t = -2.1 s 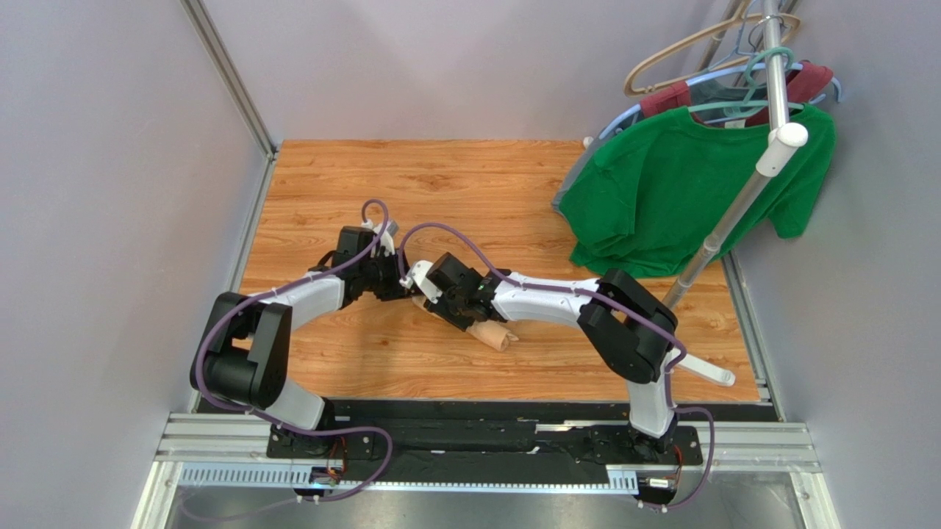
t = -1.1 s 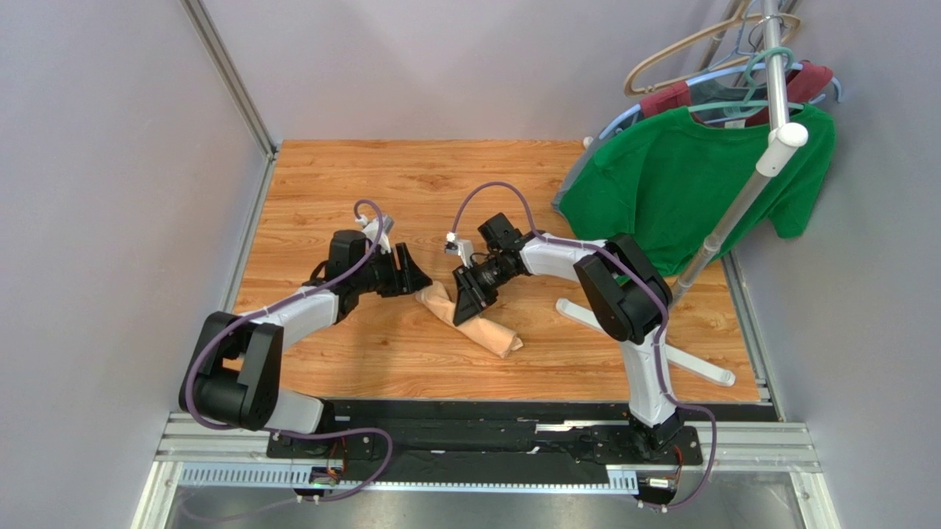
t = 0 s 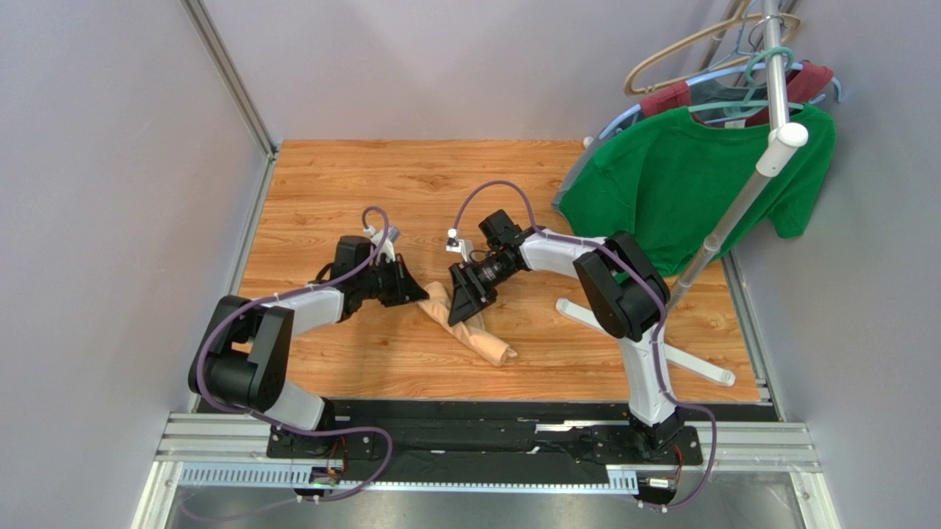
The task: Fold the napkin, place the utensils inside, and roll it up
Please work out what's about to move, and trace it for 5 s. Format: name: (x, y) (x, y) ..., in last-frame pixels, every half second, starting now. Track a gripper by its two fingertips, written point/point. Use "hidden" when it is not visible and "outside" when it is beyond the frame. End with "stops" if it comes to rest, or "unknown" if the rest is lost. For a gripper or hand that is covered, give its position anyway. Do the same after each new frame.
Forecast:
robot's left gripper: (427, 295)/(427, 295) (425, 295)/(425, 295) (425, 294)/(425, 294) (426, 295)/(426, 295) (420, 296)/(431, 293) (407, 282)/(423, 278) (420, 286)/(432, 284) (427, 293)/(438, 292) stops
robot's right gripper: (451, 322)/(461, 318) (444, 311)/(463, 293) (438, 339)/(454, 315) (448, 336)/(464, 313) (457, 320)/(460, 315) (455, 323)/(458, 320) (455, 327)/(457, 326) (456, 327)/(458, 327) (453, 325)/(461, 324) (452, 312)/(469, 295) (457, 337)/(474, 310)

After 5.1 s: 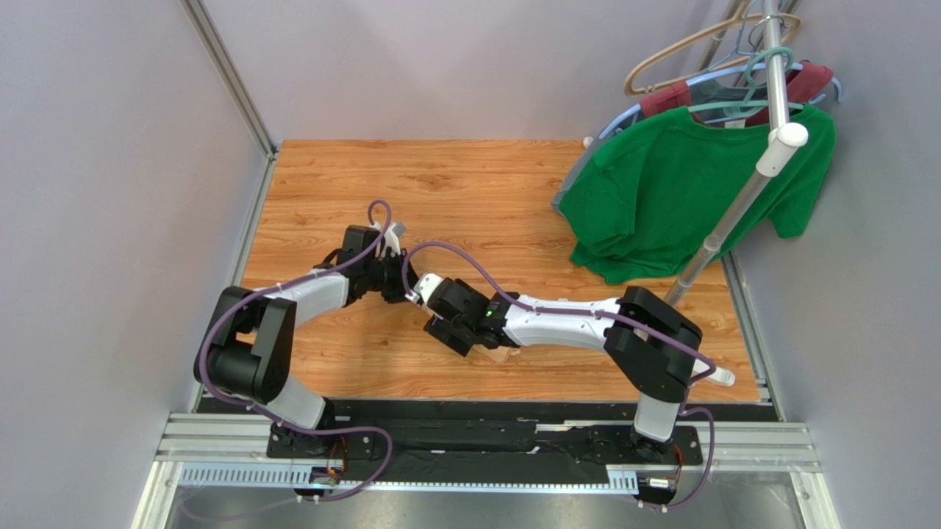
robot's left gripper: (431, 295)/(431, 295) (428, 294)/(434, 292) (415, 277)/(431, 273) (420, 289)/(434, 287) (429, 294)/(434, 294) (433, 295)/(433, 295) (432, 292)/(432, 292) (432, 292)/(432, 292) (433, 291)/(433, 291) (423, 280)/(437, 276) (424, 287)/(437, 284)
robot's right gripper: (459, 338)/(476, 312) (463, 333)/(470, 323) (460, 333)/(463, 330) (462, 334)/(464, 333) (462, 333)/(466, 332) (461, 322)/(475, 315) (450, 311)/(470, 290) (453, 336)/(470, 310) (466, 334)/(480, 313) (467, 327)/(473, 320) (465, 331)/(468, 327)

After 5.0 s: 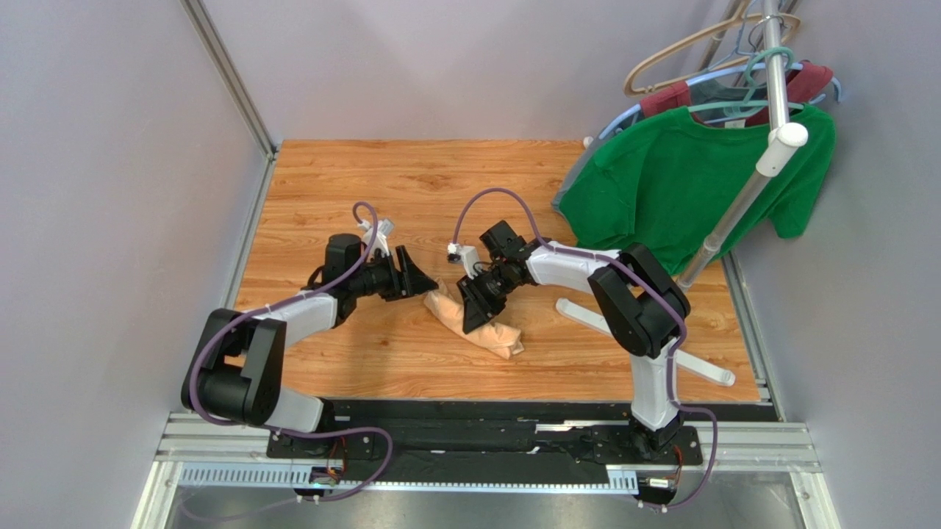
robot's left gripper: (424, 287)/(437, 284) (432, 294)/(443, 292) (440, 296)/(440, 296) (439, 289)/(439, 289) (439, 292)/(439, 292) (440, 291)/(441, 291) (430, 276)/(443, 272) (430, 283)/(443, 279) (432, 282)/(444, 279) (430, 279)/(443, 277) (409, 267)/(427, 265)
robot's right gripper: (465, 331)/(468, 327) (466, 331)/(469, 329) (462, 330)/(473, 322) (454, 312)/(473, 290) (457, 339)/(473, 311) (462, 330)/(468, 318) (463, 324)/(468, 317) (465, 322)/(469, 317) (460, 327)/(470, 315) (458, 330)/(472, 314) (466, 310)/(486, 292)

